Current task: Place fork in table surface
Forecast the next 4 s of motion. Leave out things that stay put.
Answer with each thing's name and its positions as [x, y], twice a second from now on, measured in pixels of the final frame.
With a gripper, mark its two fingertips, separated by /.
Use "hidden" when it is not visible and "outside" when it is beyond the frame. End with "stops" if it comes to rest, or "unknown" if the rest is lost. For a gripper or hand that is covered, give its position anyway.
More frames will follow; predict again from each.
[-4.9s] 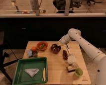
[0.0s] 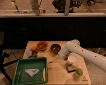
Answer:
metal fork: [54, 61] [54, 61] [53, 64] [53, 66] [53, 67] [53, 67] [54, 68] [55, 68] [56, 69]
robot's right gripper: [57, 59]/[57, 58] [58, 58]/[58, 57] [58, 59]/[57, 59] [57, 60]/[57, 60] [57, 62]/[56, 61] [56, 63]/[56, 62] [57, 63]/[56, 63] [59, 65]/[55, 63] [63, 67]/[54, 61]

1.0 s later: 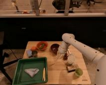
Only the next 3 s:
metal fork: [53, 64] [53, 66] [53, 67] [53, 67] [54, 68] [55, 68] [56, 69]
robot's right gripper: [58, 59]/[57, 59] [57, 60]/[57, 60] [57, 62]/[56, 61] [56, 63]/[56, 62] [57, 63]/[56, 63] [59, 65]/[55, 63] [63, 67]/[54, 61]

